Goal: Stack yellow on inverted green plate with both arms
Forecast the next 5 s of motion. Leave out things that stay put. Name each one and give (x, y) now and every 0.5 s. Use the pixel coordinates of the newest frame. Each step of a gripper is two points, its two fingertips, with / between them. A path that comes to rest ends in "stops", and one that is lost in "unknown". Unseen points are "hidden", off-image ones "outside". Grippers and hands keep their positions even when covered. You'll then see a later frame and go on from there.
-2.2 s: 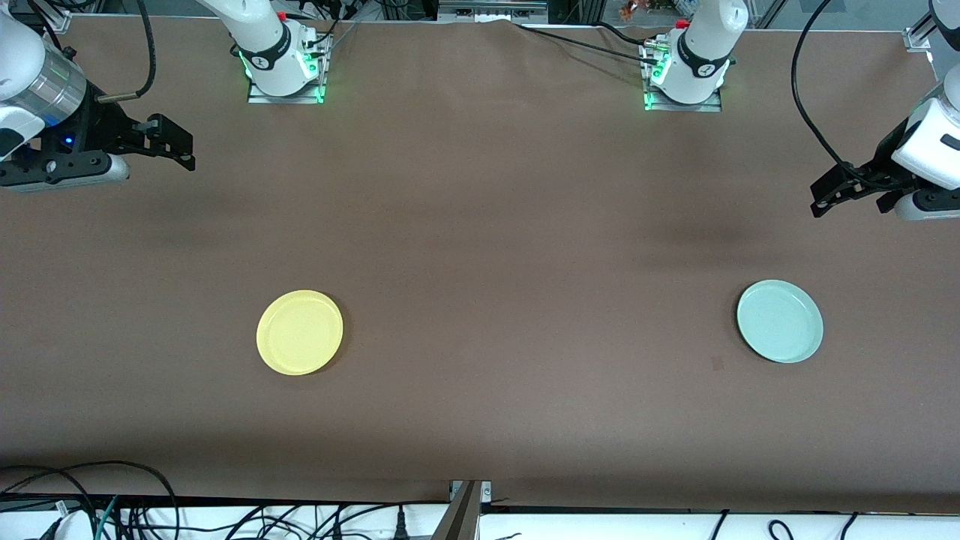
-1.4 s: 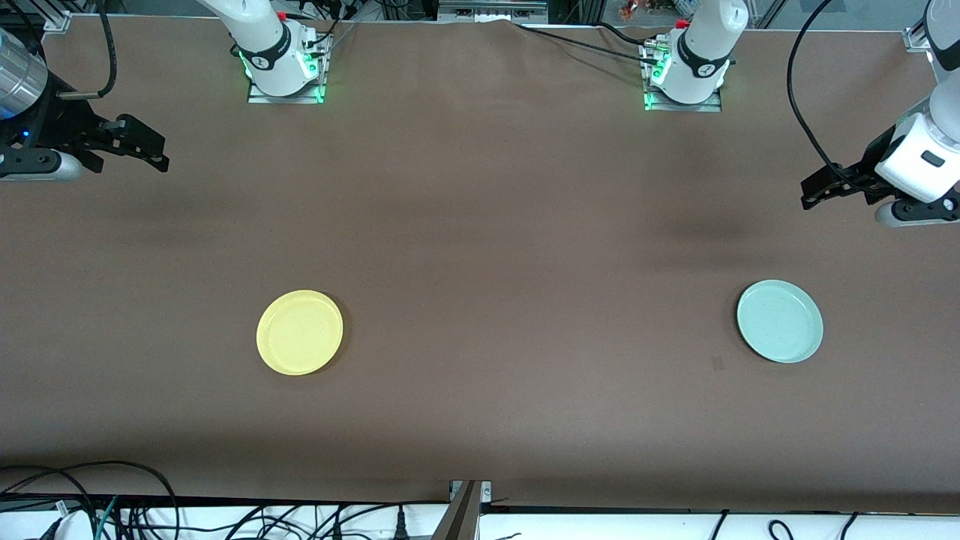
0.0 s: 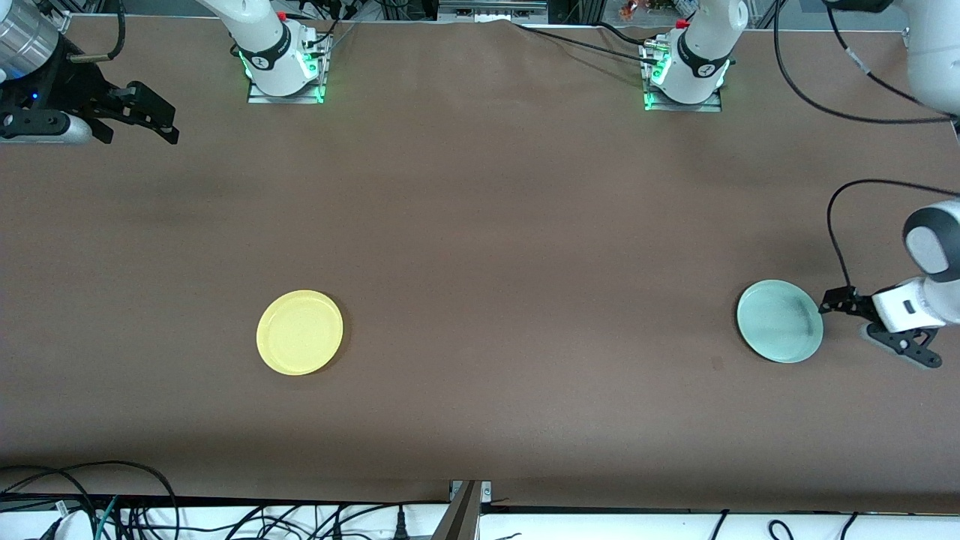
green plate: (780, 321) (780, 321) (780, 321) (777, 322) (756, 322) (679, 314) (619, 290) (570, 268) (542, 257) (516, 264) (516, 264)
robot's left gripper: (823, 309)/(864, 331) (813, 324)/(851, 346) (807, 331)/(823, 340) (818, 342)/(819, 343) (806, 348)/(807, 349) (726, 341)/(727, 342) (646, 301)/(648, 302) (570, 263)/(571, 263) (530, 247)/(536, 246) (456, 256)/(492, 257) (507, 303)/(553, 295)
robot's right gripper: (113, 139)/(173, 140) (113, 138)/(174, 138) (130, 152)/(190, 151) (139, 160)/(198, 158) (157, 159)/(215, 156) (168, 155)/(226, 151) (163, 156)/(222, 152) (156, 160)/(214, 156) (150, 167)/(207, 163) (150, 168)/(208, 163) (165, 202)/(220, 198)

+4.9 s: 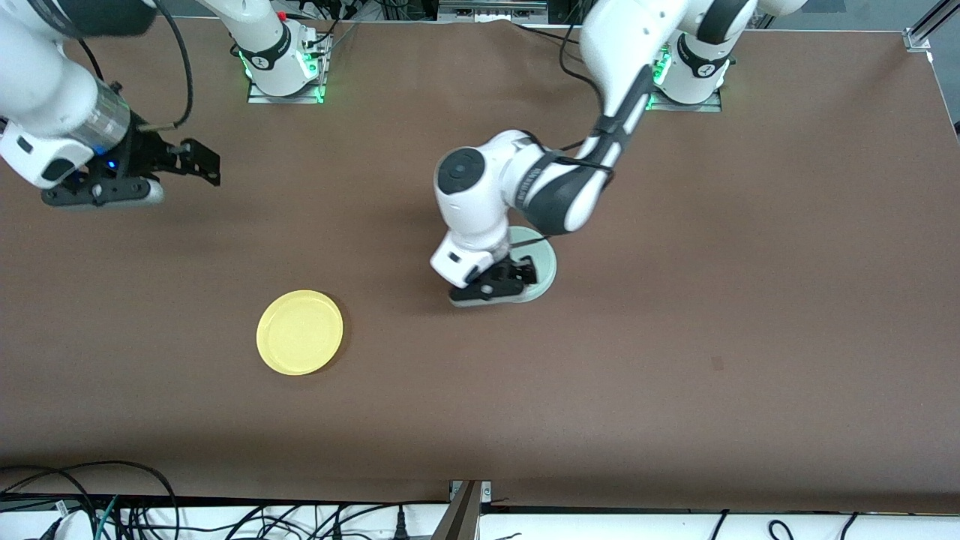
yellow plate: (300, 332) (300, 332) (300, 332) (300, 332) (300, 332) (299, 334) (302, 339) (323, 342) (366, 331) (443, 290) (514, 253)
robot's left gripper: (476, 293)/(520, 289) (627, 304)/(682, 289) (756, 274)/(820, 267) (804, 254)/(866, 251) (812, 222)/(879, 223) (816, 222)/(883, 223) stops
robot's right gripper: (158, 184)/(214, 179) (189, 267)/(239, 260) (199, 325)/(243, 319) (221, 344)/(262, 339) (236, 344)/(266, 341) (253, 343)/(257, 343) (256, 343)/(257, 343) (274, 344)/(275, 344) (322, 335)/(323, 335) (424, 287)/(424, 287) (470, 249)/(471, 249)

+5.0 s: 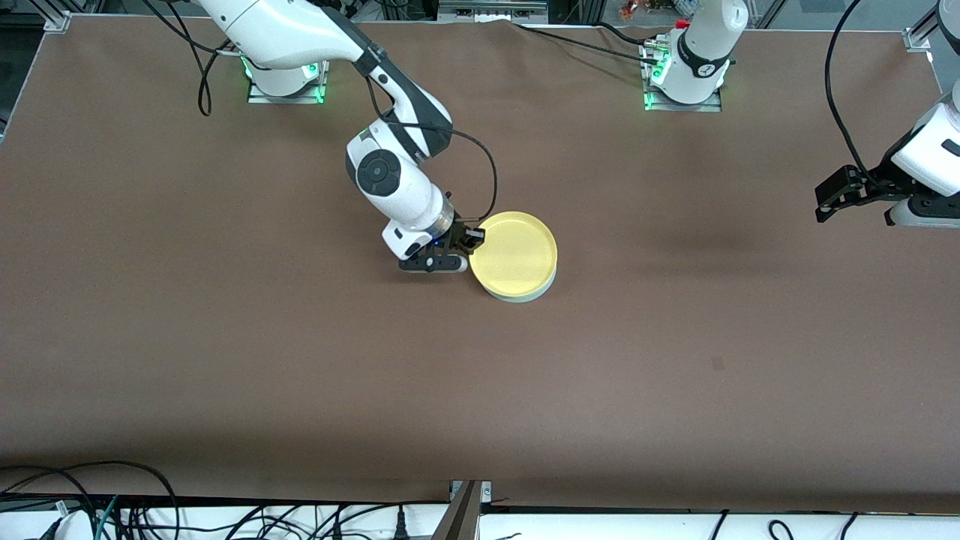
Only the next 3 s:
robot's right gripper: (468, 251)/(469, 251) (477, 240)/(477, 240) (474, 247)/(475, 247) (470, 254)/(478, 253) (429, 261)/(467, 263) (317, 217)/(364, 226) (159, 162)/(212, 170)

